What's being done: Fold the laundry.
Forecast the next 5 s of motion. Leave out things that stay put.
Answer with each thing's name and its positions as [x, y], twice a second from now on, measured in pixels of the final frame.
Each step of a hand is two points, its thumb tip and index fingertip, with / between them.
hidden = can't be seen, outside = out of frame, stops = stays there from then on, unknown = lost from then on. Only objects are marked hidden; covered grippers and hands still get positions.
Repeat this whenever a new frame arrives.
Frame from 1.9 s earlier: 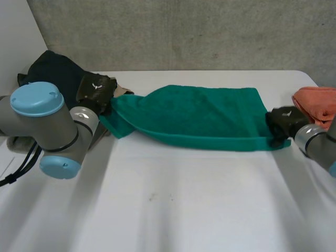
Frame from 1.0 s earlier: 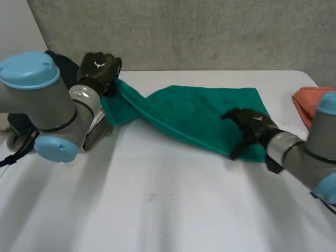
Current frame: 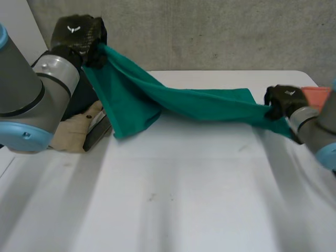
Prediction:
green towel: [177, 101] [211, 144] [205, 43] [199, 96] [205, 140] [206, 152] [204, 149] [204, 148] [200, 151] [195, 154] [194, 155]
left robot hand: [98, 63]/[103, 49] [104, 135]/[114, 123] [96, 42]/[100, 30] [108, 109]/[114, 94] [109, 143]/[117, 129] [113, 136]/[119, 124] [108, 129]/[116, 98] [111, 148]/[123, 105] [110, 148]/[123, 101] [106, 142]/[119, 93] [136, 142]/[151, 93]
right robot hand: [269, 116]/[267, 104] [310, 147]/[294, 132] [317, 39]/[311, 28] [287, 109]/[280, 96] [299, 144]/[287, 131] [295, 136]/[285, 124] [300, 136]/[287, 100] [311, 153]/[302, 132] [244, 157]/[235, 138] [158, 157]/[149, 135] [242, 175]/[230, 148]

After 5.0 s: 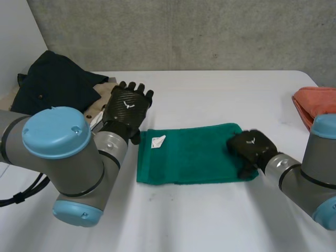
green towel: [194, 155] [177, 151] [170, 159] [170, 159] [170, 159] [168, 157] [204, 143] [248, 109] [299, 82] [324, 98] [322, 99]
left robot hand: [136, 142]/[151, 93] [121, 141]/[133, 89] [136, 124]/[144, 69] [150, 184]/[158, 139] [163, 123]/[188, 72] [168, 136]/[199, 85] [167, 133]/[198, 83] [166, 130]/[198, 81] [167, 133]/[199, 86] [170, 140]/[203, 93] [159, 109]/[180, 54]
right robot hand: [242, 175]/[230, 148] [169, 156]/[162, 141] [197, 144]/[185, 93] [192, 176]/[182, 140] [193, 174]/[172, 129] [180, 180]/[165, 150] [217, 145]/[205, 121] [262, 96]/[255, 77] [297, 54]/[292, 36] outside outside

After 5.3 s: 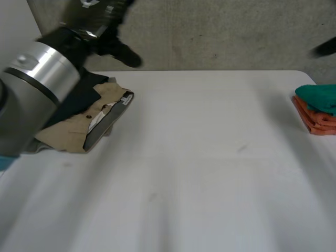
dark navy shorts: [54, 93] [54, 93] [94, 110] [144, 132] [193, 153] [182, 149] [169, 144] [184, 147] [199, 149] [200, 149] [185, 144]
left robot hand: [138, 64]/[135, 0] [55, 97]/[60, 75] [60, 121]/[70, 99] [88, 143]/[102, 109] [116, 165]/[133, 120] [112, 130]/[124, 101] [111, 79]/[118, 63] [117, 108]/[128, 81] [123, 137]/[139, 100] [129, 154]/[145, 130] [136, 143]/[151, 123]
right robot hand: [314, 53]/[333, 18] [259, 167]/[240, 127] [259, 183]/[233, 139] [271, 174]/[247, 127] [284, 165]/[261, 115] [279, 170]/[257, 122] [279, 170]/[259, 124] [268, 181]/[250, 133] [258, 193]/[242, 143] [259, 176]/[247, 146] [250, 134]/[241, 117]

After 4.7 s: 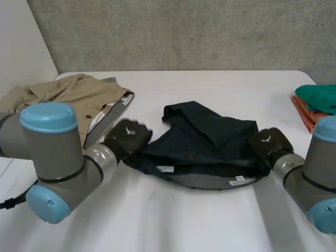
dark navy shorts: [200, 148] [175, 141] [206, 160] [215, 165] [216, 165] [209, 152] [203, 146] [202, 145] [202, 138] [205, 148] [202, 26]
left robot hand: [131, 160]/[147, 143] [140, 132]/[154, 110] [221, 153]/[242, 112] [143, 182]/[163, 137] [133, 189]/[148, 161] [129, 154]/[141, 135] [129, 128]/[141, 111] [132, 130]/[144, 114] [118, 139]/[131, 125] [131, 139]/[144, 122] [118, 26]/[121, 6]
right robot hand: [261, 167]/[250, 147] [243, 112]/[235, 97] [265, 101]/[256, 68] [284, 158]/[262, 112] [278, 200]/[259, 164] [282, 190]/[265, 153] [256, 200]/[243, 154] [238, 205]/[229, 164] [273, 150]/[260, 130] [277, 121]/[265, 107] [272, 15]/[268, 1]

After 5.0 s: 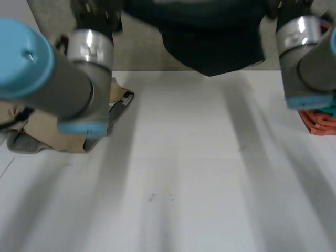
dark navy shorts: [202, 26] [200, 78] [198, 129] [195, 156] [191, 168] [188, 179] [186, 177] [186, 173] [184, 173] [184, 172] [188, 164]
left robot hand: [118, 26]/[121, 6] [124, 89]/[131, 69] [131, 151]/[142, 131] [132, 190]/[142, 172] [129, 215]/[137, 198] [126, 239]/[131, 223] [127, 186]/[140, 160] [130, 146]/[145, 123] [126, 150]/[136, 135] [118, 188]/[131, 158] [124, 189]/[138, 161]
right robot hand: [272, 15]/[268, 1] [267, 76]/[260, 62] [262, 137]/[252, 123] [261, 173]/[249, 158] [262, 191]/[251, 176] [263, 209]/[252, 193] [262, 210]/[250, 194] [260, 206]/[247, 189] [258, 203]/[245, 186] [258, 199]/[245, 183] [258, 180]/[245, 164]

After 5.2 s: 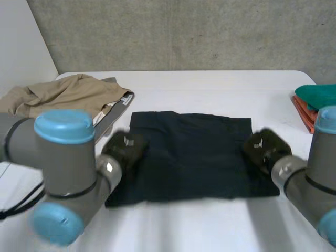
dark navy shorts: [191, 159] [190, 148] [189, 138] [207, 137] [228, 141] [214, 142] [200, 142] [191, 146] [190, 145] [187, 142] [194, 126]
left robot hand: [130, 173]/[143, 153] [135, 154]/[148, 124] [140, 134]/[154, 94] [143, 128]/[158, 81] [146, 133]/[160, 82] [154, 141]/[167, 95] [161, 150]/[174, 109] [162, 162]/[175, 128] [172, 134]/[204, 87] [177, 144]/[215, 97] [174, 142]/[214, 97]
right robot hand: [257, 168]/[245, 151] [256, 165]/[244, 143] [255, 162]/[243, 135] [275, 150]/[263, 126] [296, 136]/[285, 117] [270, 141]/[259, 115] [243, 146]/[233, 112] [223, 156]/[217, 121] [227, 155]/[215, 107] [204, 168]/[193, 137] [211, 135]/[202, 113]

